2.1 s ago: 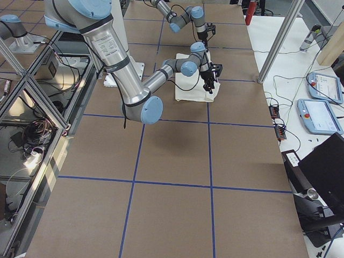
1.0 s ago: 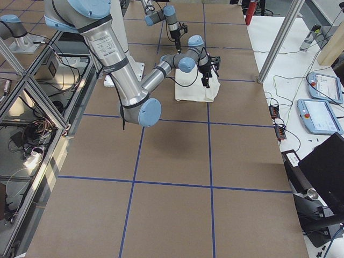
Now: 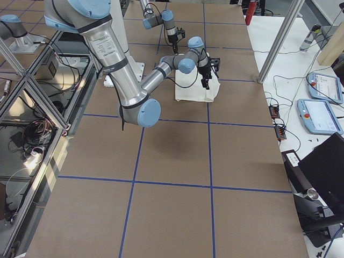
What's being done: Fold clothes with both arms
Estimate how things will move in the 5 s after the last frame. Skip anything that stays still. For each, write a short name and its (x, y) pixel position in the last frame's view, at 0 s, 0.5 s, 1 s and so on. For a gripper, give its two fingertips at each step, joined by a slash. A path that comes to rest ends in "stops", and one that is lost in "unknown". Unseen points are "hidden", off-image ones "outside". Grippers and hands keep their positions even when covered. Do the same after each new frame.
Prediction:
cream cloth garment: (195, 78) (196, 75) (197, 72) (197, 68) (210, 64) (212, 64) (212, 64) (212, 64) (212, 64) (212, 64) (210, 68)
robot's left gripper: (178, 56)/(178, 58) (178, 57)/(178, 57) (181, 54)/(181, 54) (201, 45)/(201, 45) (227, 46)/(227, 46) (232, 45)/(231, 47) (228, 40)/(226, 47) stops
robot's right gripper: (210, 79)/(208, 89) (210, 80)/(208, 89) (210, 80)/(208, 90) (210, 79)/(208, 89) (210, 77)/(208, 87) (210, 73)/(208, 83) (215, 68)/(212, 77) (212, 73)/(210, 78) (209, 76)/(208, 79) (208, 77)/(207, 80) (207, 79)/(207, 80)

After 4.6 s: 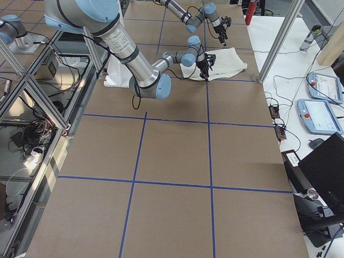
cream cloth garment: (212, 64) (210, 68) (207, 71) (205, 75) (202, 77) stops
robot's left gripper: (227, 40)/(225, 46) (226, 40)/(225, 46) (226, 40)/(224, 47) (226, 41)/(224, 47) (225, 41)/(223, 47) (219, 40)/(216, 46) (212, 37)/(209, 42) stops
robot's right gripper: (208, 77)/(207, 80) (207, 79)/(207, 80) (205, 80)/(205, 80) (193, 86)/(193, 86) (188, 88)/(188, 88) (185, 80)/(184, 85) (175, 75)/(176, 83) (170, 77)/(173, 81) (168, 80)/(171, 83) (167, 80)/(170, 82) (169, 80)/(169, 80)

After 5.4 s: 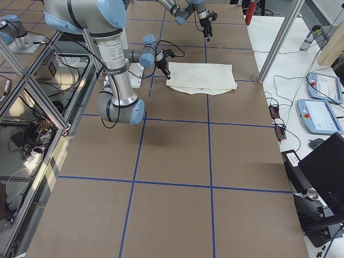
robot's left gripper: (212, 37)/(209, 42) (212, 37)/(209, 42) (212, 37)/(209, 42) (211, 37)/(209, 42) (211, 38)/(209, 42) (211, 38)/(209, 42) (211, 38)/(209, 42) (211, 38)/(209, 42) (211, 38)/(208, 42) (211, 38)/(209, 42) (199, 43)/(199, 45)
robot's right gripper: (169, 79)/(170, 79) (168, 85)/(168, 85) (165, 89)/(165, 89) (167, 85)/(167, 90) (170, 87)/(173, 94) (169, 87)/(172, 94) (170, 90)/(174, 97) (174, 95)/(177, 101) (179, 93)/(182, 100) (188, 82)/(190, 90) (188, 80)/(186, 91)

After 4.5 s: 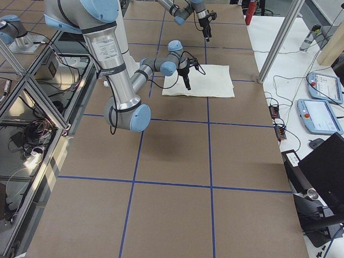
robot's left gripper: (210, 38)/(208, 42) (197, 44)/(197, 46) (179, 54)/(182, 54) (170, 61)/(173, 61) (168, 63)/(171, 64) (168, 64)/(171, 65) (167, 65)/(169, 66) stops
robot's right gripper: (188, 81)/(190, 90) (188, 81)/(186, 92) (188, 78)/(184, 90) (189, 78)/(184, 89) (189, 78)/(183, 89) (188, 78)/(183, 89) (188, 78)/(183, 89) (188, 78)/(183, 89) (188, 78)/(182, 89) (187, 78)/(182, 89) (185, 77)/(180, 88)

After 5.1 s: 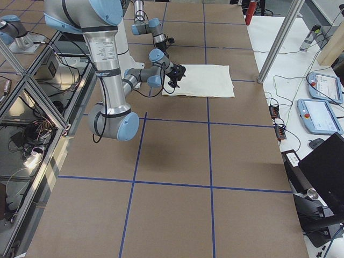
cream cloth garment: (198, 81) (198, 81) (198, 81) (198, 81) (198, 81) (199, 81) (199, 80) (198, 79) (193, 77) (188, 77) (184, 77)
robot's left gripper: (168, 67)/(168, 67) (168, 67)/(168, 67) (168, 67)/(168, 67) (168, 66)/(168, 66) (168, 66)/(168, 66) (168, 66)/(168, 67) (168, 66)/(168, 66) (168, 64)/(168, 64) (163, 48)/(163, 48) (158, 40)/(159, 40) (170, 46)/(170, 46)
robot's right gripper: (184, 77)/(179, 87) (173, 79)/(167, 87) (169, 83)/(163, 89) (171, 84)/(165, 90) (172, 84)/(166, 90) (174, 83)/(169, 89) (174, 85)/(173, 86) (174, 82)/(174, 82) (164, 68)/(164, 68) (159, 62)/(159, 62) (171, 65)/(171, 65)

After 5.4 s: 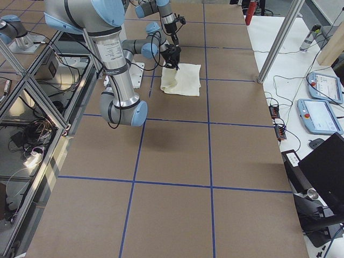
cream cloth garment: (180, 77) (181, 77) (182, 78) (183, 78) (184, 79) (185, 79) stops
robot's left gripper: (179, 50)/(179, 50) (186, 54)/(186, 54) (190, 57)/(190, 57) (193, 61)/(193, 61) (196, 61)/(196, 61) (197, 61)/(197, 62) (198, 54)/(198, 59) (198, 50)/(198, 55) stops
robot's right gripper: (179, 70)/(179, 71) (184, 78)/(184, 79) (186, 80)/(186, 80) (191, 80)/(190, 80) (193, 82)/(193, 82) (196, 83)/(194, 85) (195, 73)/(192, 81) (185, 73)/(184, 81) (187, 78)/(187, 86) (202, 85)/(202, 92) (214, 86)/(214, 94)

